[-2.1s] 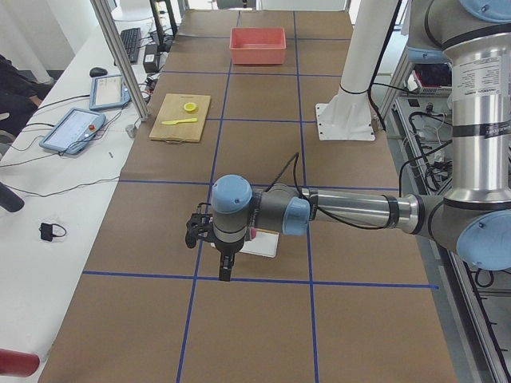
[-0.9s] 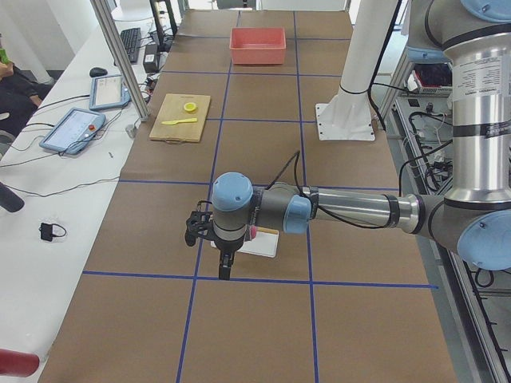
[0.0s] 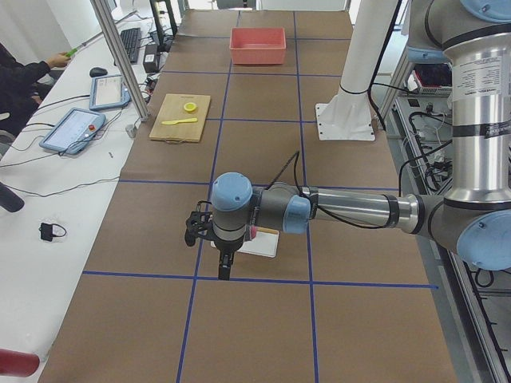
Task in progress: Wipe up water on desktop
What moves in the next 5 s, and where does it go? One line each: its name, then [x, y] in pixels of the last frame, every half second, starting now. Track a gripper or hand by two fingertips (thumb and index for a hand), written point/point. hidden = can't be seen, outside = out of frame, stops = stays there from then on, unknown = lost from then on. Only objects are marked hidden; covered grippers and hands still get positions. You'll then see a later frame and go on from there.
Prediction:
human hand: [65, 53]/[71, 57] [67, 53]/[73, 57] [74, 59]/[81, 61] [82, 67]/[91, 66] [91, 74]/[100, 71] [93, 76]/[103, 72] [94, 76]/[105, 72] [94, 76]/[105, 72] [93, 75]/[103, 71] [91, 74]/[100, 70] [88, 74]/[96, 69]
robot's left gripper: [225, 276]/[230, 247] [225, 274]/[230, 246] [222, 271]/[228, 243] [218, 253]/[224, 225] [217, 237]/[219, 210] [227, 248]/[225, 220] [236, 247]/[233, 220] [233, 233]/[232, 210] [233, 230]/[232, 215] [234, 229]/[233, 218] [237, 225]/[236, 220]

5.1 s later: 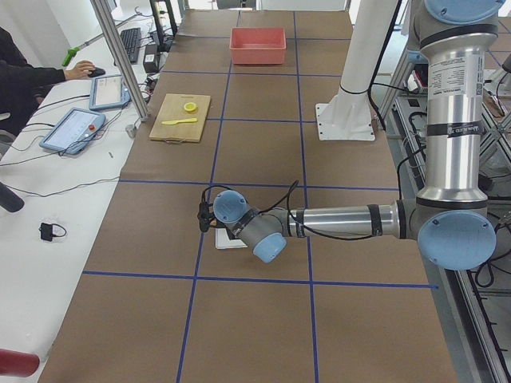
grey and pink cloth: hidden hidden hidden hidden hidden hidden [180, 128] [186, 116] [192, 101] [200, 88] [211, 78]
human hand: [88, 73]/[96, 69] [64, 82]/[71, 83] [39, 91]/[46, 98] [33, 93]/[40, 101] stops
robot's left gripper: [237, 225]/[237, 219] [237, 223]/[237, 221] [236, 220]/[236, 219] [234, 218]/[234, 217] [218, 199]/[218, 198] [193, 154]/[193, 153] [180, 122]/[179, 121] [182, 105]/[181, 104] [185, 91]/[185, 91] [193, 77]/[193, 76] [207, 66]/[206, 66]
robot's right gripper: [245, 10]/[243, 5] [245, 10]/[244, 5] [245, 10]/[244, 5] [245, 10]/[244, 5] [245, 10]/[244, 6] [245, 12]/[243, 9] [236, 15]/[232, 11] [229, 22]/[224, 15] [236, 30]/[230, 23] [246, 39]/[238, 33] [257, 58]/[247, 50]

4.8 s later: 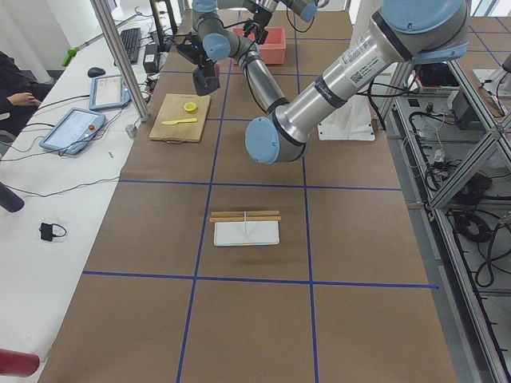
grey and pink cloth: [206, 80] [220, 75] [234, 71] [245, 67] [248, 68] [247, 69] stops
robot's left gripper: [202, 69]/[201, 68] [217, 67]/[217, 66] [231, 62]/[230, 61] [242, 58]/[241, 57] [246, 58]/[245, 57] [246, 58]/[246, 58] [247, 59]/[246, 59] [246, 62]/[245, 62] [246, 61]/[246, 61] [246, 61]/[246, 61] [250, 63]/[240, 57]
robot's right gripper: [253, 53]/[243, 45] [259, 60]/[249, 52] [258, 61]/[248, 53] [255, 60]/[246, 51] [252, 59]/[246, 54] [252, 59]/[247, 55] [252, 59]/[247, 54] [252, 59]/[247, 54] [253, 60]/[247, 55] stops

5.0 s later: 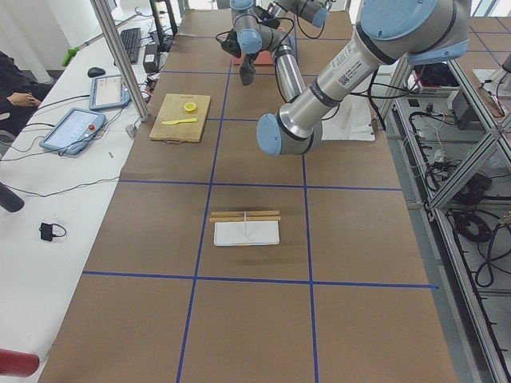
grey and pink cloth: [247, 73] [247, 72] [244, 67] [241, 62] [240, 62] [244, 71] [248, 79] [252, 82] [255, 84] stops
robot's left gripper: [249, 63]/[241, 58] [247, 63]/[231, 53] [227, 98]/[217, 82] [202, 131]/[199, 113] [186, 150]/[184, 131] [176, 173]/[178, 153] [171, 187]/[175, 167] [171, 200]/[176, 180] [180, 225]/[187, 204] [203, 259]/[212, 236] [213, 258]/[220, 234]
robot's right gripper: [250, 58]/[250, 57] [250, 58]/[249, 57] [243, 51]/[242, 51] [238, 51]/[238, 51] [238, 54]/[238, 53] [241, 65]/[241, 64] [249, 77]/[249, 77] [260, 89]/[259, 88] [270, 92]/[270, 92] [261, 83]/[260, 82] [255, 82]/[255, 82]

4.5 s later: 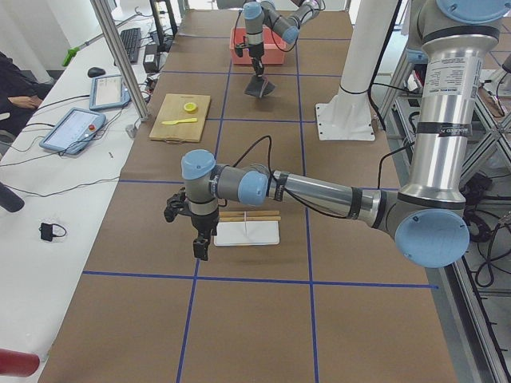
grey and pink cloth: [259, 87] [258, 88] [256, 88] [253, 88] [248, 81] [242, 72] [240, 70] [247, 79] [251, 83] stops
robot's left gripper: [205, 259]/[213, 236] [213, 258]/[220, 233] [212, 257]/[219, 233] [210, 256]/[217, 232] [210, 257]/[217, 232] [213, 260]/[220, 235] [215, 261]/[221, 236] stops
robot's right gripper: [260, 82]/[260, 82] [255, 83]/[255, 83] [254, 89]/[254, 89] [249, 82]/[249, 82] [244, 75]/[244, 75] [239, 67]/[239, 67] [238, 58]/[238, 58] [249, 74]/[249, 74] [264, 85]/[263, 84] [276, 90]/[276, 89] [255, 81]/[255, 81]

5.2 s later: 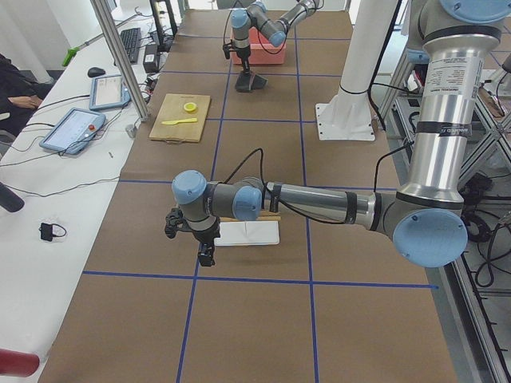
grey and pink cloth: [250, 81] [239, 55] [229, 30] [238, 36] [247, 41] [257, 47] stops
robot's left gripper: [212, 263]/[217, 238] [210, 262]/[216, 237] [210, 263]/[216, 238] [211, 264]/[217, 239] [212, 265]/[217, 239] [211, 264]/[217, 239] [207, 268]/[213, 241] [210, 281]/[218, 253] [217, 290]/[224, 260] stops
robot's right gripper: [247, 76]/[247, 76] [232, 54]/[232, 54] [229, 23]/[229, 23] [246, 8]/[246, 7] [256, 12]/[256, 12] [260, 17]/[258, 12] [253, 10]/[251, 2] [250, 7]/outside [249, 11]/[250, 4] [247, 11]/[248, 4] [247, 5]/outside

